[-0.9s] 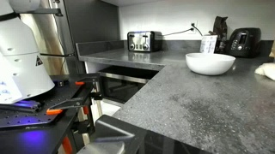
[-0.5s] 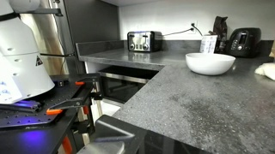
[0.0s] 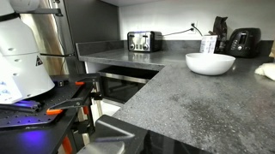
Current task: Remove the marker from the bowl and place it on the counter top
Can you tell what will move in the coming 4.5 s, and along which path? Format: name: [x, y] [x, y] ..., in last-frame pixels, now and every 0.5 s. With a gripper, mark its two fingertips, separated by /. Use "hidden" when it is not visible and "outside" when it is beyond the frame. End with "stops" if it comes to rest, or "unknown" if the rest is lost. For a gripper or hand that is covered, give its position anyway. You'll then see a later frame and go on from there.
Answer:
black and white marker: hidden hidden hidden hidden hidden hidden [202, 33] [195, 40] [185, 52] [177, 61]
gripper: outside [199, 24]/[181, 26] [218, 46]/[196, 45] [217, 59]/[198, 56] [216, 70]/[204, 66] [218, 65]/[214, 64] [218, 46]/[214, 46] [190, 37]/[188, 36] [177, 57]/[175, 56] [183, 48]/[175, 44]

